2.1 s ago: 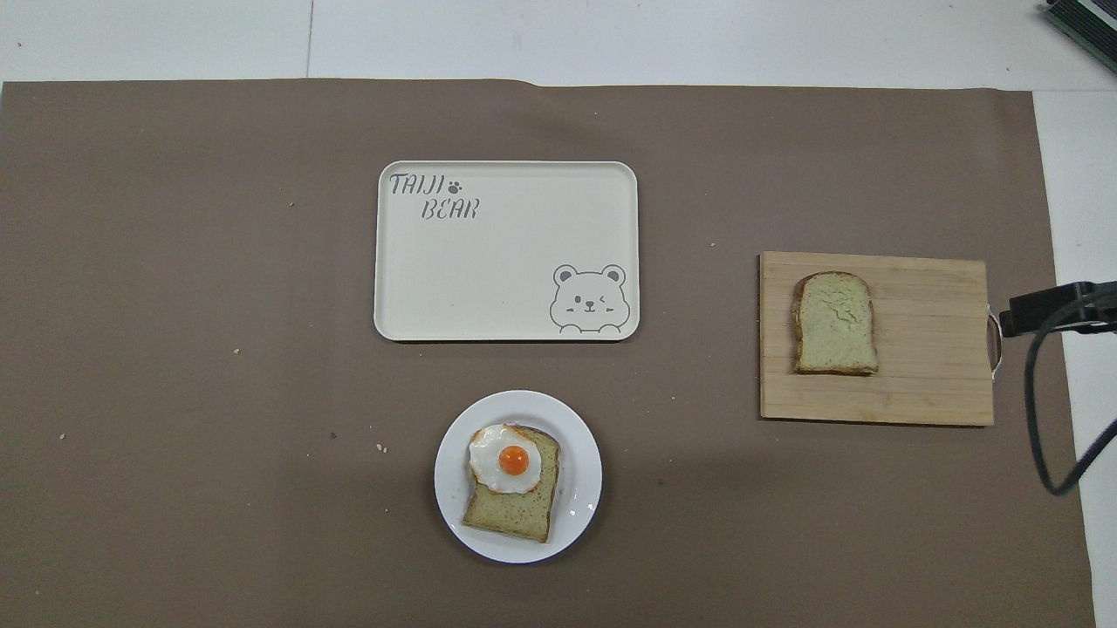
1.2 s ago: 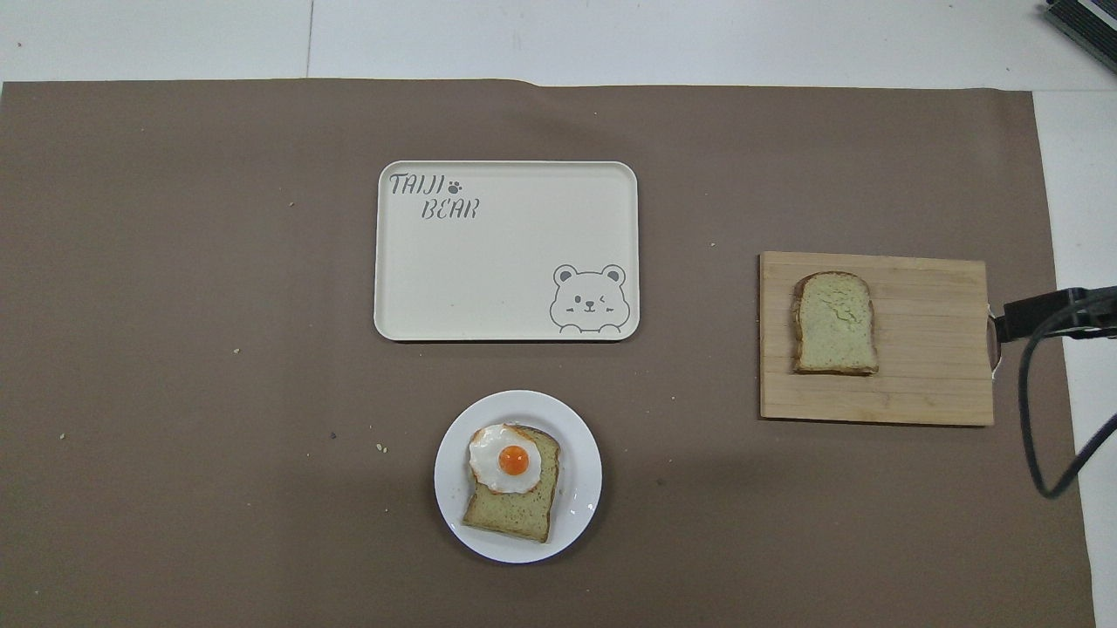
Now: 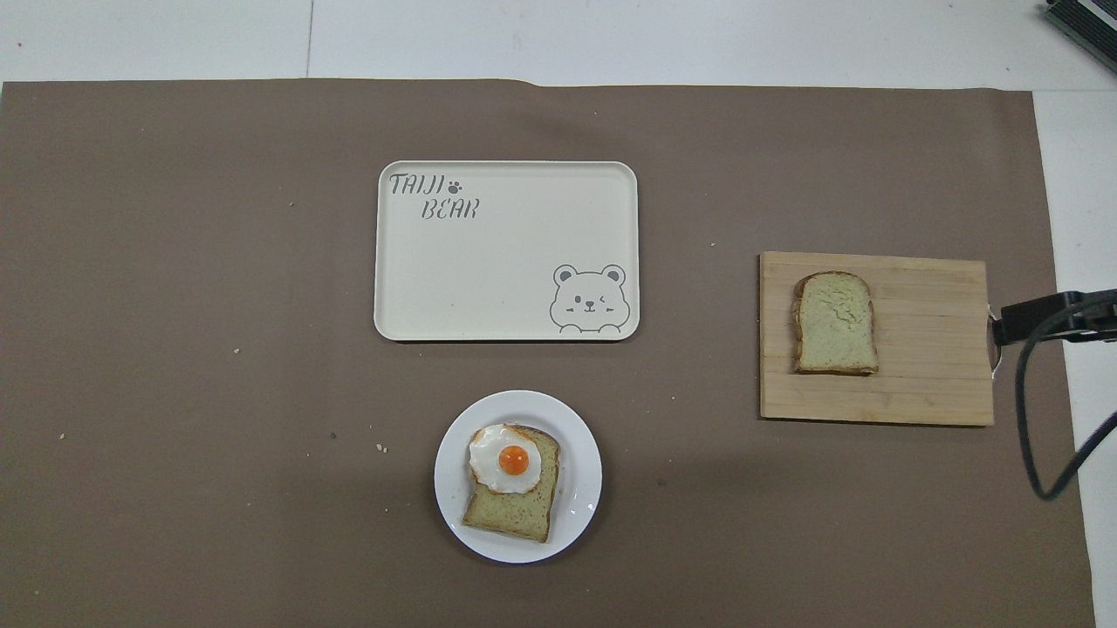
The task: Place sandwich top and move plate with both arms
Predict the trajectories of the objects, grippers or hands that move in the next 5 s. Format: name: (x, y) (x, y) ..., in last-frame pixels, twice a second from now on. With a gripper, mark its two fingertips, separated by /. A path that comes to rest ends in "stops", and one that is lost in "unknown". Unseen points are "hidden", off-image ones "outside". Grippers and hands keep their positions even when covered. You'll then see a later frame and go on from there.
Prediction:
robot's right gripper: (1106, 329)/(1003, 333) (1092, 323)/(991, 326) (1064, 312)/(975, 318) (987, 311)/(918, 318) (944, 311)/(885, 316) (917, 321)/(861, 327) (892, 320)/(838, 324) (882, 324)/(838, 327) (861, 325)/(854, 325) (857, 319)/(853, 319) (874, 310)/(869, 310)

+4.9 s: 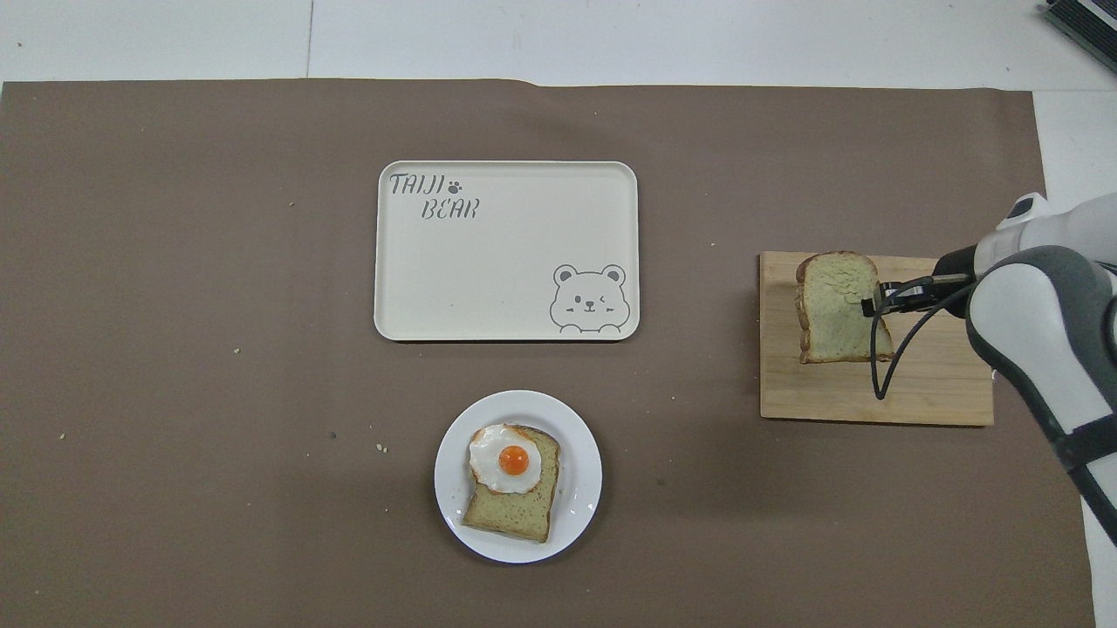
plain bread slice: (843, 307) (791, 309) (692, 342) (593, 386) (529, 423) (515, 450) (513, 460) stops
robot's left gripper: outside outside outside outside outside outside outside outside outside outside (16, 316)/outside
robot's right gripper: (872, 309)/(867, 309) (847, 306)/(841, 306) (713, 344)/(707, 344) (634, 388)/(628, 388) (557, 422)/(550, 422) (550, 448)/(544, 448) (547, 459)/(541, 459) (555, 458)/(532, 458) (599, 398)/(533, 401) (675, 336)/(605, 334) (739, 316)/(661, 312)

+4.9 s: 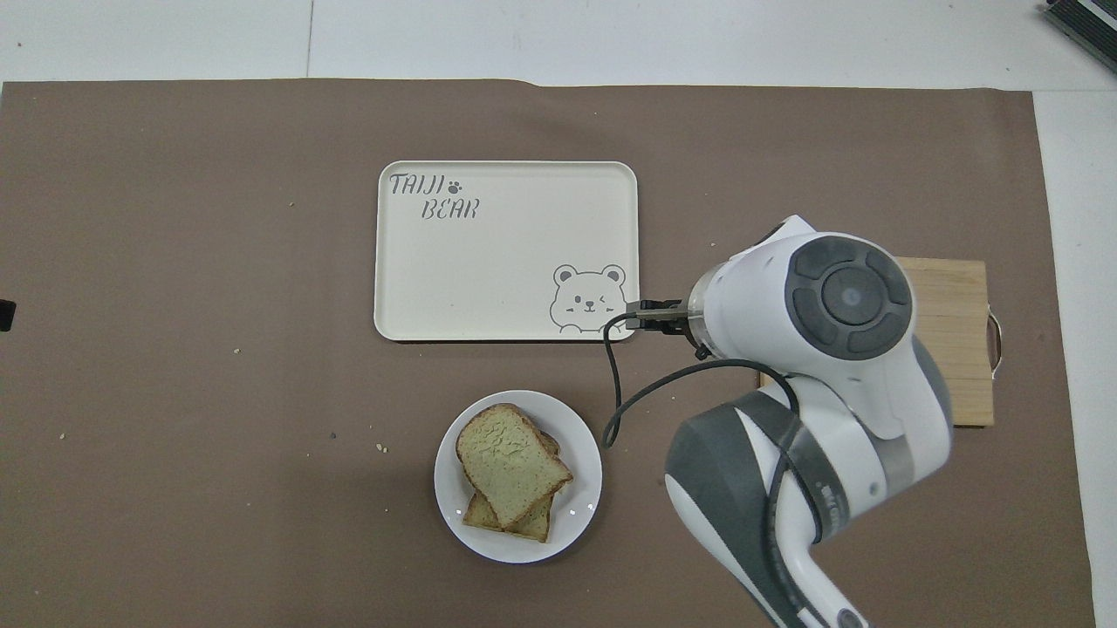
plain bread slice: (511, 466) (511, 466) (511, 466) (511, 466) (511, 466) (511, 466) (511, 466) (511, 466) (517, 469) (502, 422) (479, 314)
round white plate: (518, 476) (518, 476) (518, 476) (518, 476) (518, 476) (518, 476) (518, 476) (518, 476) (524, 478) (512, 430) (488, 324)
bread slice with fried egg: (511, 483) (511, 483) (511, 483) (511, 483) (511, 483) (511, 483) (511, 483) (511, 483) (517, 486) (506, 438) (486, 331)
robot's left gripper: (1, 316)/outside (132, 350)/(35, 332) (301, 381)/(233, 368) (412, 408)/(360, 402) (430, 445)/(393, 435) (437, 462)/(410, 451) (446, 466)/(428, 458) (452, 467)/(437, 461) (453, 468)/(452, 468) (444, 436)/(443, 436) (415, 319)/(414, 319)
robot's right gripper: (726, 322)/(650, 318) (838, 305)/(750, 297) (949, 308)/(852, 290) (1083, 308)/(977, 297) (1064, 321)/(960, 314) (1099, 321)/(994, 323) outside/(1020, 324) stops

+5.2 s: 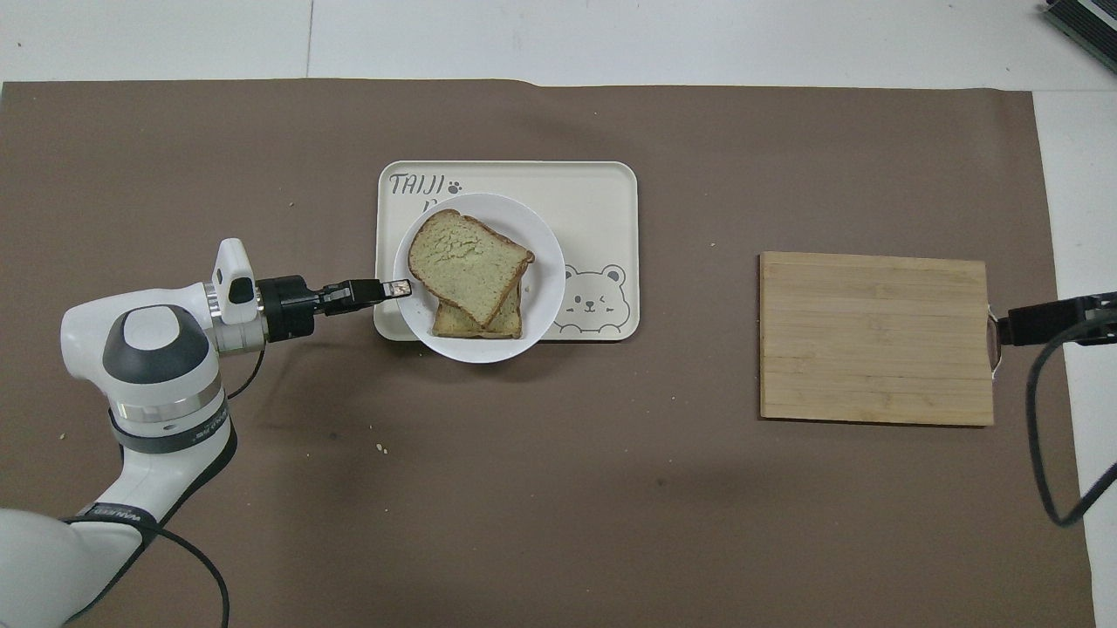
plain bread slice: (469, 267) (471, 227) (480, 236) stops
round white plate: (478, 277) (480, 241) (487, 249) stops
bread slice with fried egg: (477, 284) (478, 248) (483, 256) stops
robot's left gripper: (409, 286)/(408, 287) (412, 247)/(411, 248) (420, 251)/(418, 253) (414, 248)/(391, 253) (338, 241)/(295, 235) (253, 236)/(196, 219) (190, 218)/(113, 197) (115, 236)/(23, 218) (123, 303)/(32, 290) (119, 302)/(26, 291) (96, 299)/outside

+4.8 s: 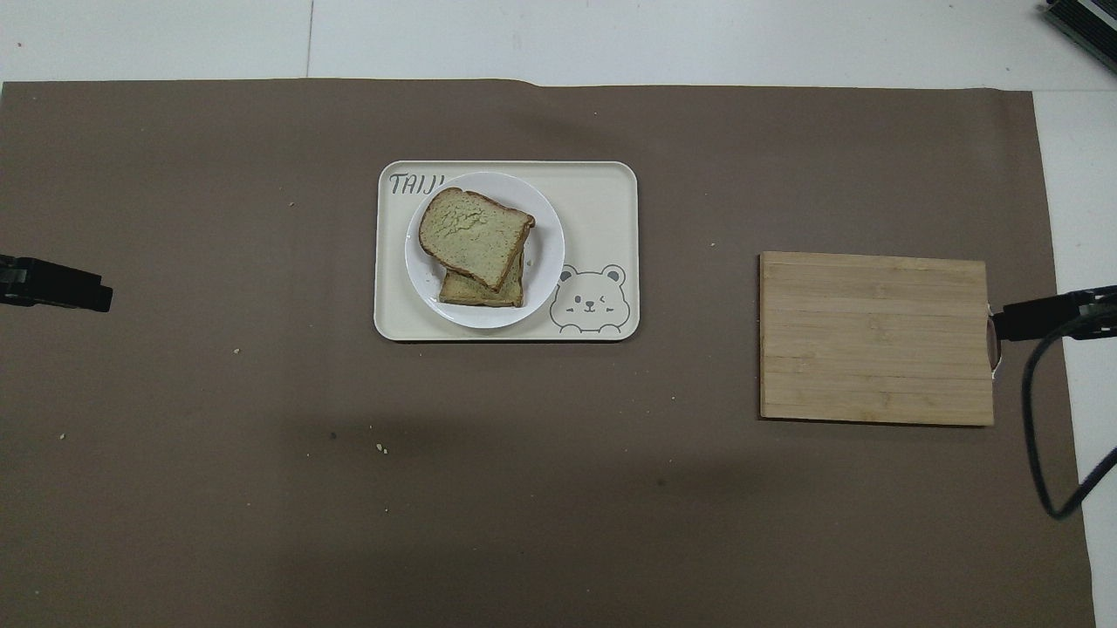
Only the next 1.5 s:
robot's left gripper: (100, 299)/(2, 290) (94, 297)/outside (86, 275)/outside (97, 277)/outside

